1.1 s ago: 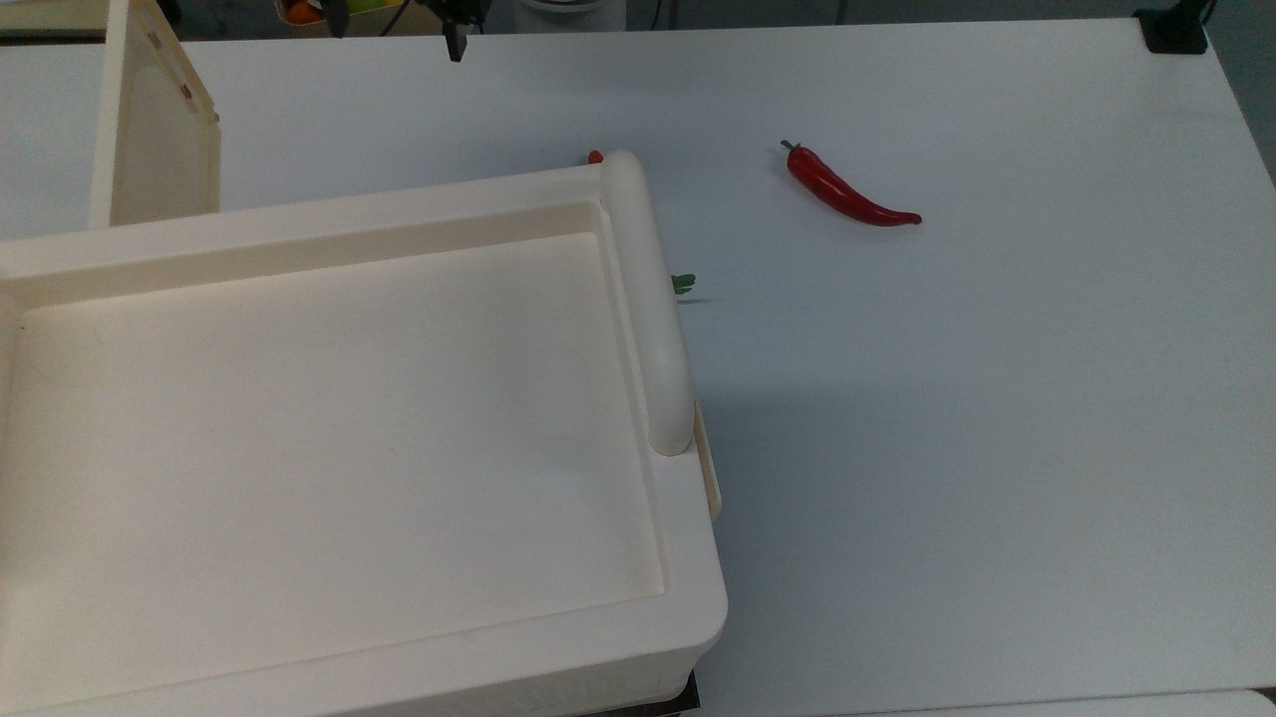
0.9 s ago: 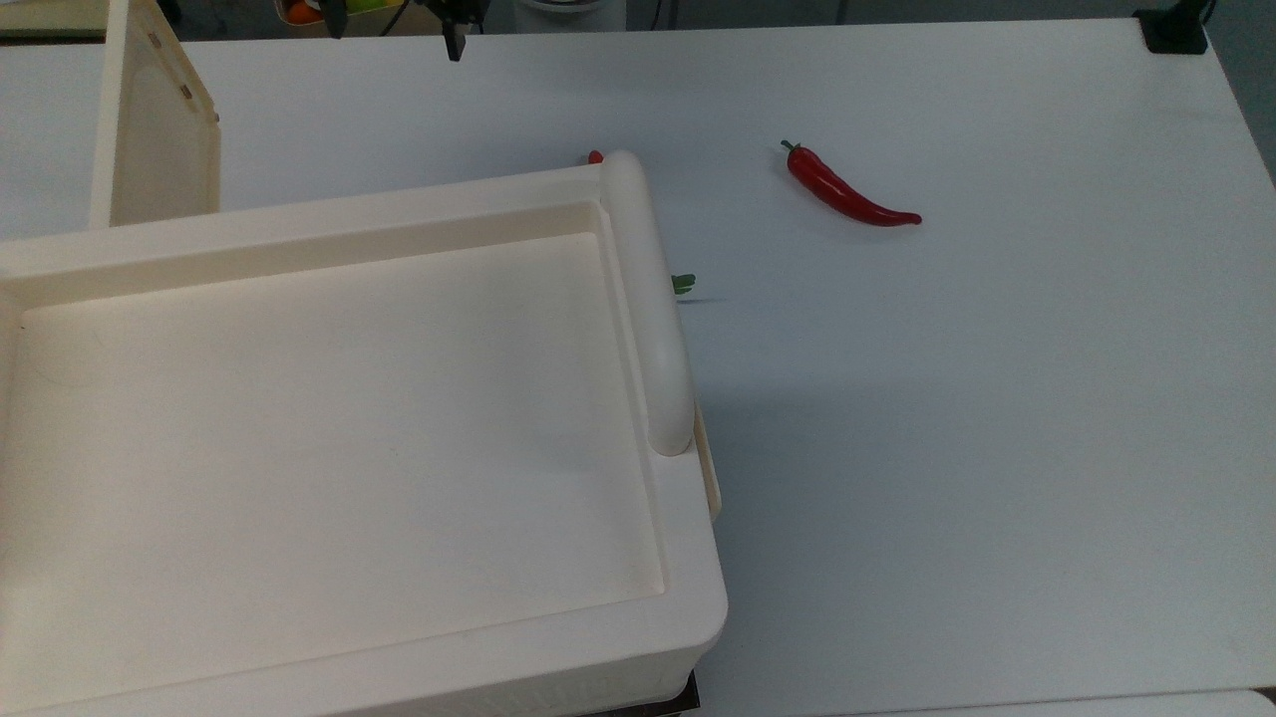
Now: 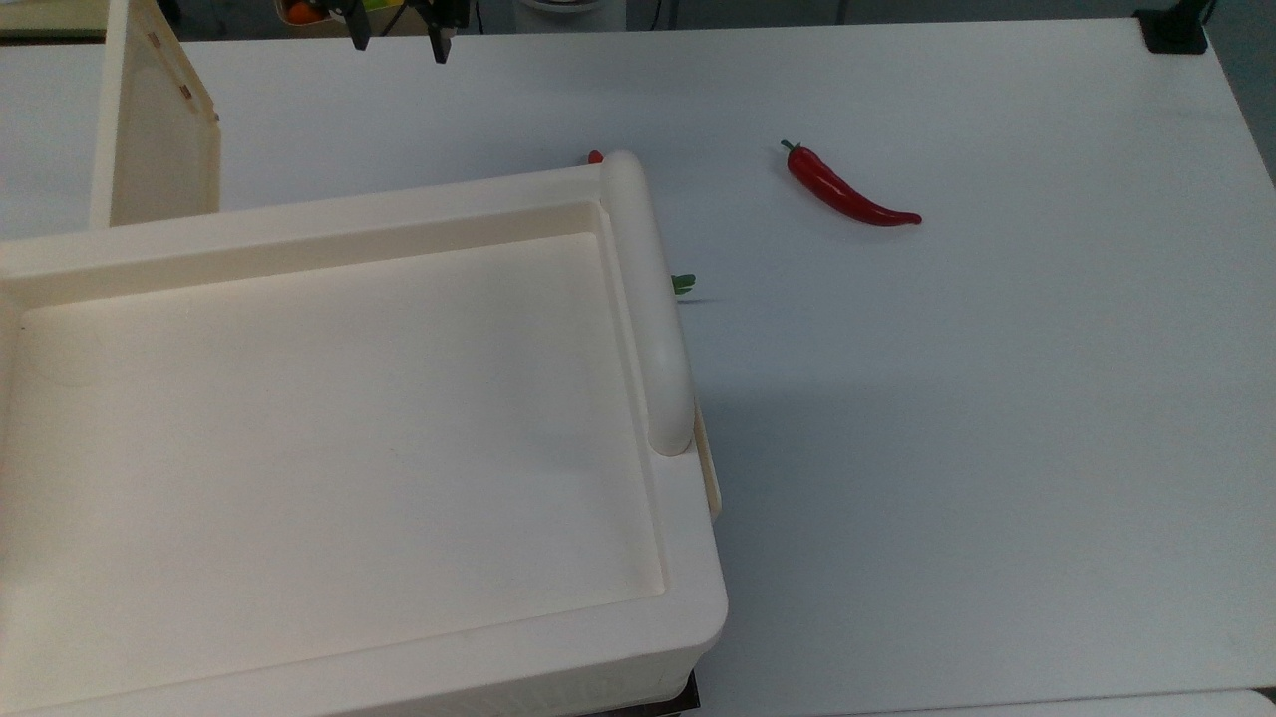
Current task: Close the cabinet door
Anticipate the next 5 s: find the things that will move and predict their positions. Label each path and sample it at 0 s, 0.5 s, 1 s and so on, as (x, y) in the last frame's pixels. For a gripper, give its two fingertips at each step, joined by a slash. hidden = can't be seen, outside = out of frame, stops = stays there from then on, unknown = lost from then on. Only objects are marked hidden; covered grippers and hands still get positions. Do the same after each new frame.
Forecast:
cream cabinet door: (159, 169) (159, 169) (159, 169) (159, 169) (159, 169) (289, 210) (345, 281) hidden hidden hidden hidden
gripper: (370, 50)/(445, 61) (377, 14)/(390, 13) outside (81, 2)/outside (84, 89)/(100, 84) (198, 148)/(199, 148) (327, 177)/(328, 177) (442, 201)/(443, 200) (466, 272)/(467, 271) (496, 323)/(497, 323) (497, 321)/(498, 321)

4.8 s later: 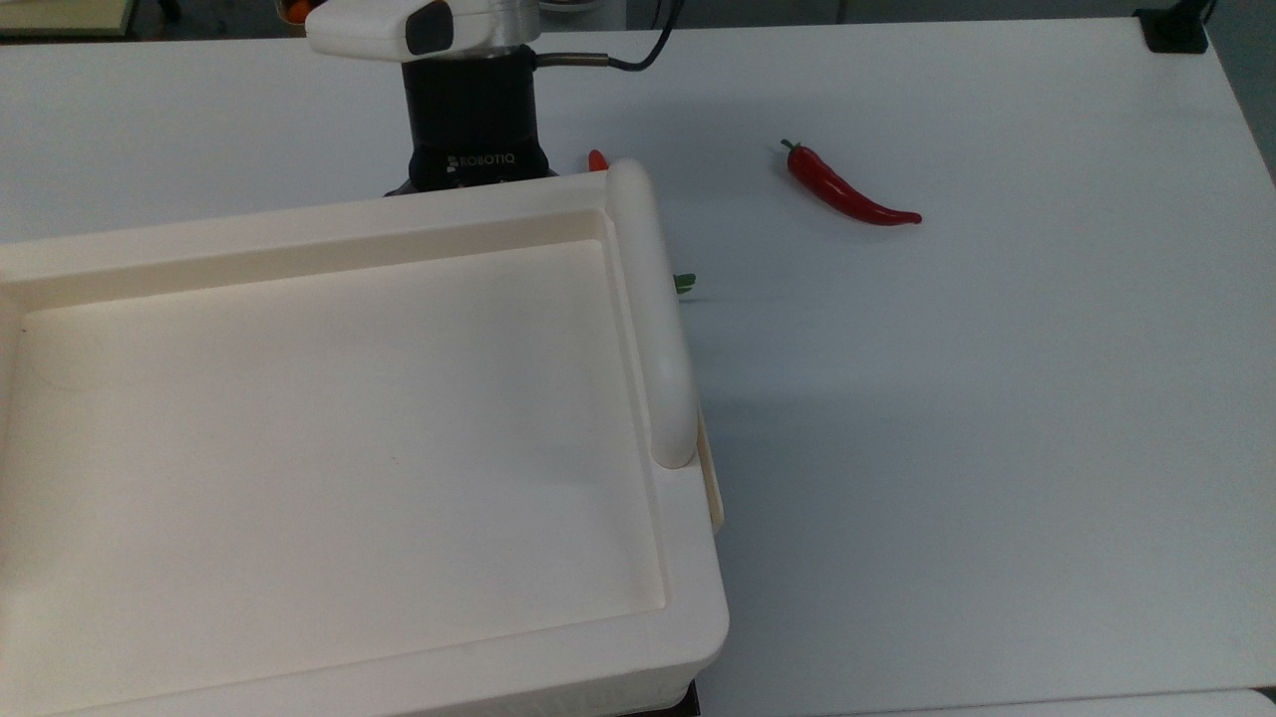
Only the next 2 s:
gripper: (498, 326)/(500, 325) (513, 285)/(514, 285) (489, 145)/(495, 145) (392, 47)/(476, 58) (345, 15)/(449, 30)

